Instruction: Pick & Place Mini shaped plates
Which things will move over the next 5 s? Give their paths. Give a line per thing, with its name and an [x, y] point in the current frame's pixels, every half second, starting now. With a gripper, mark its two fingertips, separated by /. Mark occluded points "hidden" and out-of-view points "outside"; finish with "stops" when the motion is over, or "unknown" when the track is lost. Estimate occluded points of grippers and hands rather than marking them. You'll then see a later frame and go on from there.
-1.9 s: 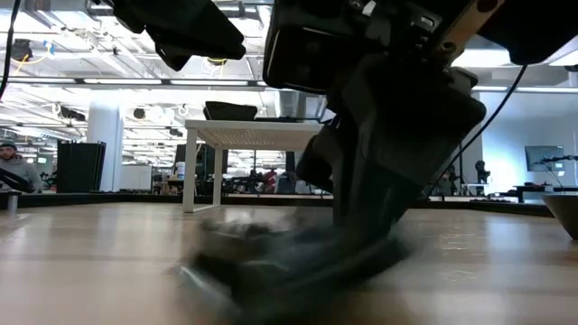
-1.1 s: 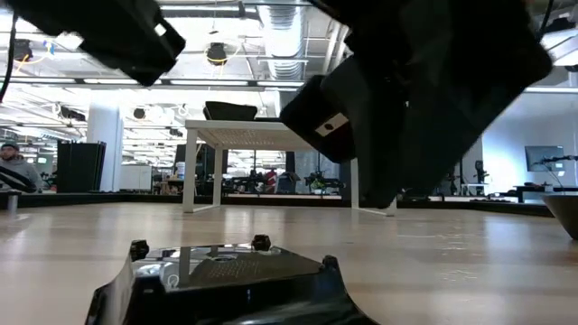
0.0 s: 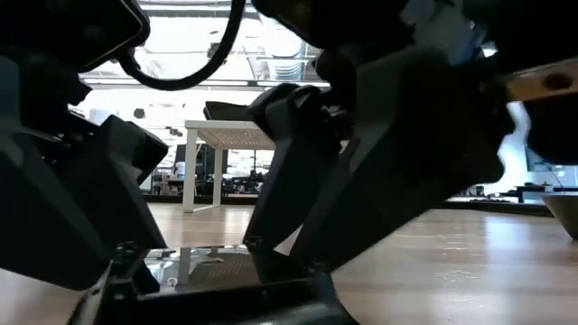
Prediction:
black square mini plate: [213, 293] [122, 275] [57, 259] [41, 253] [42, 252] [45, 251] [45, 251] [53, 249] [60, 247] [65, 245] [101, 206]
robot's left gripper: [144, 288]/[70, 313] [194, 261]/[152, 278] [247, 85]/[230, 59] [90, 105]/[30, 57] outside outside outside outside outside [12, 124]/outside [28, 94]/outside
robot's right gripper: [301, 285]/[256, 258] [252, 275]/[221, 252] [242, 178]/[232, 164] [250, 190]/[225, 178] [59, 212]/[80, 202] [29, 213]/[52, 204] [18, 180]/[37, 168] [72, 200]/[73, 191] [72, 248]/[71, 233] [79, 246]/[74, 234] [74, 240]/[71, 229]

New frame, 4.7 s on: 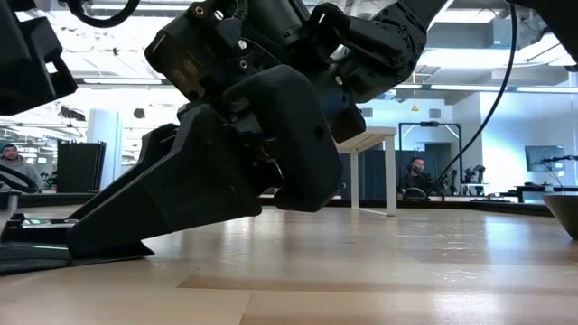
black square mini plate: [68, 245] [123, 180] [177, 115] [229, 59] [268, 36] [271, 18] hidden hidden hidden hidden hidden
robot's left gripper: [27, 97]/outside [30, 92]/[1, 56] [55, 93]/[55, 57] [158, 117]/[172, 80] [220, 32]/outside [223, 21]/outside outside outside outside outside outside
robot's right gripper: [75, 241]/[72, 231] [90, 218]/[85, 213] [163, 157]/[158, 151] [249, 45]/[232, 55] [289, 29]/[269, 40] outside outside outside outside outside outside

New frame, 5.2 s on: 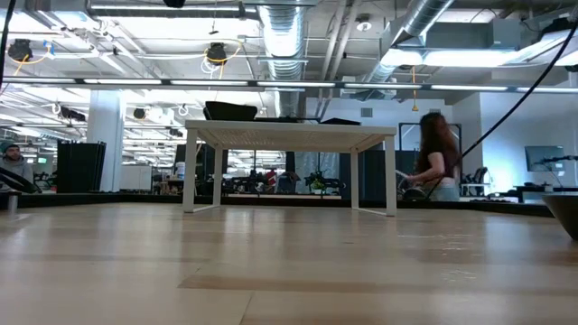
black square mini plate: hidden [307, 2] [294, 64] [256, 65] [237, 62] [246, 58] [252, 58] [256, 59] [262, 66] [269, 77] [321, 59]
robot's left gripper: outside outside [282, 70]/[282, 70] [227, 62]/[226, 61] [213, 69]/[212, 69] [220, 65]/[219, 65] [232, 65]/[231, 65] [237, 69]/[236, 69] [236, 69]/[236, 69] [248, 66]/[240, 62] [254, 64]/[245, 56]
robot's right gripper: outside outside/[428, 5] [416, 57]/[404, 60] [326, 15]/[316, 27] [263, 19]/[255, 31] [267, 10]/[261, 28] [281, 9]/[270, 32] [273, 25]/[265, 41] [269, 31]/[268, 32] [273, 54]/[273, 54] [330, 50]/[330, 50]

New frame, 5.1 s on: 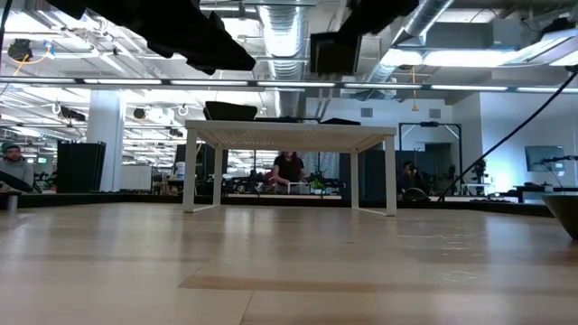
black square mini plate: [334, 54] [341, 86] [334, 110] [333, 118] [332, 120] [333, 119] [331, 120] [318, 118] [304, 116] [295, 115] [295, 115]
robot's left gripper: [254, 65]/[245, 57] [254, 63]/[246, 55] [252, 68]/[244, 60] [253, 66]/[246, 58] [252, 67]/[246, 57] [252, 67]/[246, 57] [253, 66]/[247, 55] [256, 60]/[250, 48] [256, 60]/[251, 48] [255, 58]/[249, 46] [253, 56]/[247, 44]
robot's right gripper: [336, 43]/[336, 43] [348, 81]/[348, 81] [341, 104]/[341, 104] [339, 118]/[338, 118] [340, 113]/[337, 111] [353, 110]/[352, 108] [349, 117]/[349, 117] [340, 119]/[340, 119] [333, 114]/[333, 114] [327, 109]/[327, 109] [320, 94]/[319, 93]

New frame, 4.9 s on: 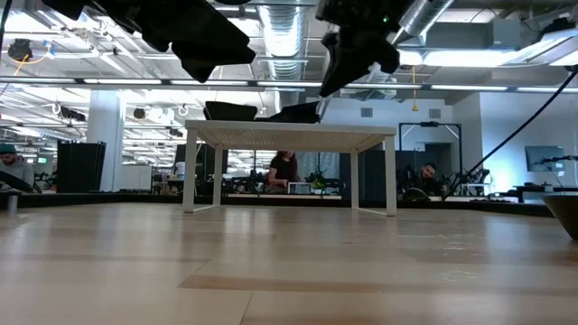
black square mini plate: [295, 115] [295, 115] [295, 115] [292, 114] [285, 110] [285, 108] [284, 106] [284, 110] [283, 115] [298, 117] [318, 119]
robot's right gripper: [321, 96]/[321, 96] [313, 88]/[309, 85] [308, 107]/[304, 104] [309, 109]/[308, 109] [301, 102]/[301, 101] [294, 95]/[294, 95] [296, 97]/[295, 97] [295, 96]/[293, 94] [288, 88]/[287, 87] [284, 116]/[284, 115] [303, 122]/[303, 122]

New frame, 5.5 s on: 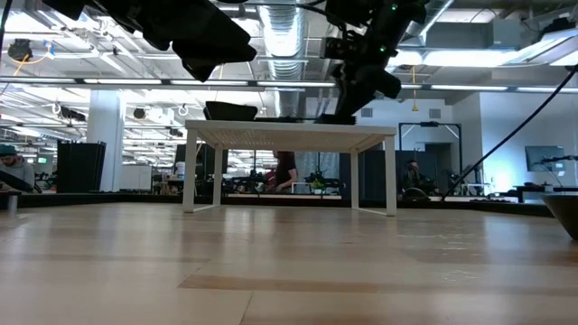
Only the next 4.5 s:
robot's left gripper: [254, 54]/[248, 41] [255, 54]/[249, 41] [257, 50]/[251, 37] [262, 37]/[257, 23] [264, 32]/[259, 17] [265, 30]/[260, 15] [265, 30]/[260, 15] [266, 28]/[261, 12] [270, 16]/outside [272, 13]/outside
robot's right gripper: [334, 124]/[334, 124] [334, 115]/[334, 115] [361, 24]/[358, 26] [491, 33]/[481, 41] outside/[571, 97] outside outside outside outside outside

